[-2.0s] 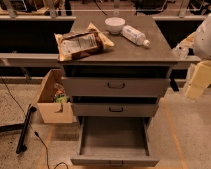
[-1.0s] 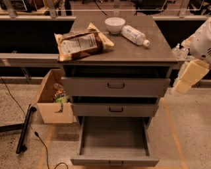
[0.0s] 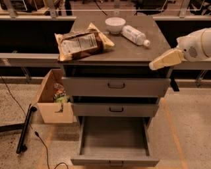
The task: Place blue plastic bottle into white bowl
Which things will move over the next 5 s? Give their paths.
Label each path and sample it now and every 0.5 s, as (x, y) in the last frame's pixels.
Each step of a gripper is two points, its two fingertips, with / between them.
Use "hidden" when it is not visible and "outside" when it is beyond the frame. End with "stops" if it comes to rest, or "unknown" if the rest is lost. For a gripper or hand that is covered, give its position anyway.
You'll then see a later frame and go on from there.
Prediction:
robot gripper: (152, 66)/(178, 41) (144, 58)/(174, 39) (142, 54)/(171, 38) (140, 51)/(169, 37) (139, 45)/(166, 34) (136, 42)/(161, 33) (133, 42)/(157, 32) (133, 43)/(155, 33) (134, 45)/(154, 34) (135, 43)/(147, 35) (136, 41)/(145, 35)

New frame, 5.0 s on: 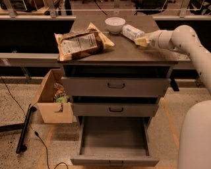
clear plastic bottle with blue and white label: (135, 34) (140, 27) (145, 22) (138, 19) (132, 17) (129, 15) (127, 14) (125, 17) (123, 17) stops
robot gripper: (136, 41)/(145, 35) (141, 34)/(150, 28) (146, 29)/(155, 24) (140, 25)/(150, 18) (135, 22)/(144, 16) (132, 20)/(140, 14) (129, 19)/(137, 13) (127, 22)/(135, 15) (125, 22)/(133, 16) (124, 22)/(131, 16) (123, 22)/(131, 16)

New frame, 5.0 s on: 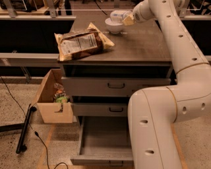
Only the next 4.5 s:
clear plastic bottle with blue and white label: (123, 17) (122, 19) (121, 19) (124, 23) (133, 33) (143, 31) (151, 32) (157, 32) (160, 33) (164, 33)
robot gripper: (123, 22)/(131, 16) (123, 23)/(130, 17) (122, 24)/(130, 17) (123, 24)/(134, 17) (126, 20)/(142, 16) (129, 19)/(146, 15) (135, 15)/(152, 12) (139, 19)/(159, 13) (141, 25)/(164, 17) (147, 29)/(168, 21)

